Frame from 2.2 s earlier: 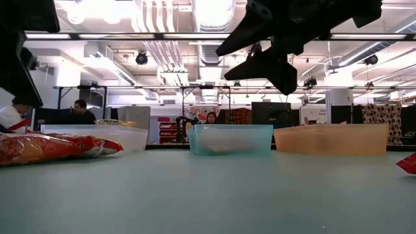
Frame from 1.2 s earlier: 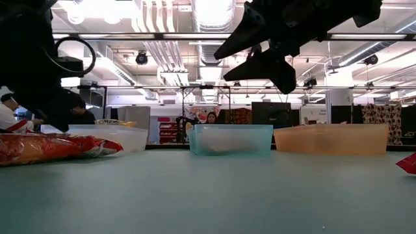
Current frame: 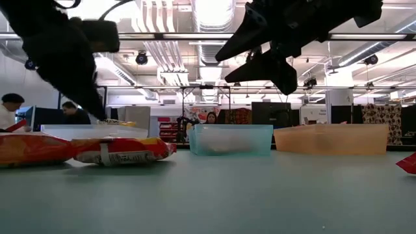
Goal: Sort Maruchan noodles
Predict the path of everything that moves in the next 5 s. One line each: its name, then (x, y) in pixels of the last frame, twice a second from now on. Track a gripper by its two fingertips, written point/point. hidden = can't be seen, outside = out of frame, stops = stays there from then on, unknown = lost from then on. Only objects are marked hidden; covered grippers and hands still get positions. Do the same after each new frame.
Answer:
red and yellow ramen packet: (123, 151) (147, 151) (170, 151) (185, 151) (184, 151) (161, 130) (197, 149) (196, 149) (196, 150) (194, 146) (191, 142)
robot's left gripper: (104, 118)/(104, 117) (100, 160)/(100, 162) (146, 138)/(147, 140) (167, 127)/(170, 128) (159, 148)/(162, 150) (141, 162)/(143, 164) (147, 155)/(150, 157) (171, 117)/(174, 118) (173, 143)/(177, 145) (170, 149)/(174, 151) (166, 151)/(170, 153)
robot's right gripper: (216, 58)/(224, 77) (234, 93)/(244, 109) (241, 103)/(252, 117) (241, 104)/(252, 118) (235, 106)/(247, 119) (225, 104)/(239, 121) (204, 82)/(220, 108) (208, 110)/(225, 129) (209, 111)/(226, 129) (206, 108)/(227, 132) (193, 119)/(214, 147)

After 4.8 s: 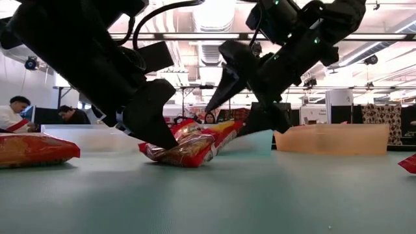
red and yellow ramen packet: (192, 143) (190, 141) (199, 133) (207, 125) (215, 116) (284, 97) (326, 93) (328, 107) (331, 116) (332, 125) (329, 130)
robot's left gripper: (167, 150)/(171, 152) (165, 152)/(169, 154) (163, 150)/(167, 153) (162, 133)/(165, 135) (139, 100)/(141, 101) (141, 100)/(144, 101) (145, 100)/(147, 102) (146, 98)/(149, 99) (148, 96)/(151, 98) (150, 97)/(153, 99) (152, 98)/(155, 100)
robot's right gripper: (205, 111)/(226, 136) (178, 129)/(199, 158) (175, 134)/(189, 152) (178, 137)/(186, 147) (211, 116)/(217, 124) (297, 84)/(301, 87) (331, 97)/(331, 95) (333, 112)/(328, 107) (337, 122)/(331, 118) (336, 114)/(331, 106) (329, 99)/(327, 89)

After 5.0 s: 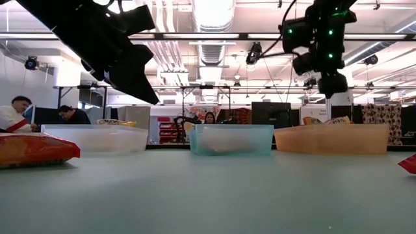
red and yellow ramen packet: (329, 130) (348, 145) (352, 145) stops
red and orange yakisoba packet: (23, 150) (23, 150) (23, 150) (23, 150) (30, 150) (81, 153) (111, 155) (131, 153) (163, 152) (196, 150) (196, 150)
robot's left gripper: (152, 98)/(155, 100) (162, 98)/(166, 98) (174, 101)/(177, 100) (46, 106)/(47, 109) (3, 133)/(3, 135) (94, 128)/(95, 127) (132, 106)/(133, 105) (56, 139)/(56, 137) (118, 151)/(119, 150) (154, 168)/(154, 168) (149, 175)/(149, 176)
robot's right gripper: (329, 99)/(327, 89) (318, 104)/(329, 105) (338, 75)/(354, 88) (288, 90)/(302, 107) (286, 89)/(299, 107) (274, 78)/(288, 100) (225, 42)/(239, 71) (187, 83)/(205, 110) (180, 97)/(199, 118) (222, 131)/(240, 139) (221, 137)/(241, 145)

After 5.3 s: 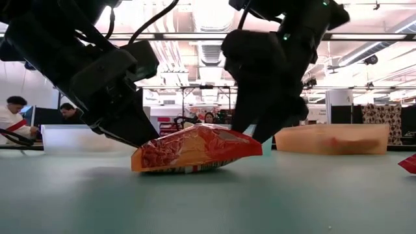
red and orange yakisoba packet: (196, 150) (196, 150) (196, 149) (191, 143) (190, 141) (200, 132) (218, 110) (234, 95) (238, 117) (239, 127) (239, 127)
robot's left gripper: (148, 175)/(149, 176) (149, 174)/(149, 174) (153, 170)/(154, 170) (165, 159)/(167, 159) (166, 149)/(168, 149) (135, 145)/(137, 145) (130, 144)/(131, 144) (132, 141)/(134, 141) (131, 141)/(133, 142) (105, 126)/(106, 126) outside
robot's right gripper: (229, 136)/(247, 147) (224, 121)/(247, 143) (191, 128)/(214, 162) (176, 121)/(197, 154) (185, 134)/(197, 152) (187, 129)/(193, 138) (194, 83)/(196, 88) (232, 90)/(233, 90) (234, 99)/(237, 98) (207, 47)/(211, 59) outside/(208, 15)

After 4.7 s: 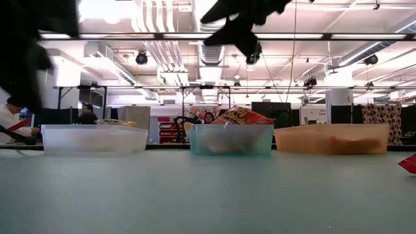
orange stir-fry noodle packet: hidden hidden hidden (50, 151) (167, 148) (190, 148) (191, 149) (191, 149) (194, 149) stops
robot's left gripper: (41, 112)/(40, 111) outside outside outside (170, 143)/(171, 144) (149, 103)/(149, 103) (147, 109)/(148, 107) (144, 128)/(146, 124) (147, 143)/(154, 134) (160, 128)/(164, 115) (165, 124)/(170, 111)
robot's right gripper: (202, 23)/(205, 42) outside/(212, 13) outside/(214, 13) outside/(214, 13) (195, 74)/(205, 99) (199, 115)/(212, 124) (212, 160)/(224, 161) (217, 166)/(227, 166) (211, 152)/(223, 156) (206, 140)/(219, 143) (215, 186)/(229, 183)

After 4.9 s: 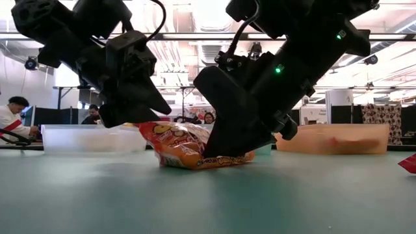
orange stir-fry noodle packet: (194, 146) (195, 147) (196, 147) (197, 148) (203, 142) (210, 146) (211, 148) (210, 148) (210, 148) (211, 146) (211, 144)
robot's left gripper: (163, 125)/(168, 112) (165, 125)/(172, 112) (178, 146)/(186, 131) (182, 150)/(188, 135) (185, 134)/(188, 127) (198, 107)/(199, 103) (190, 119)/(192, 110) (182, 136)/(186, 120) (184, 150)/(189, 131) (203, 153)/(207, 132) (203, 143)/(205, 134)
robot's right gripper: (214, 185)/(228, 183) (215, 187)/(229, 183) (214, 184)/(226, 180) (213, 178)/(225, 173) (243, 136)/(251, 136) (258, 140)/(266, 141) (239, 168)/(251, 164) (245, 196)/(257, 189) (238, 192)/(250, 185) (236, 190)/(248, 183) (259, 143)/(266, 142)

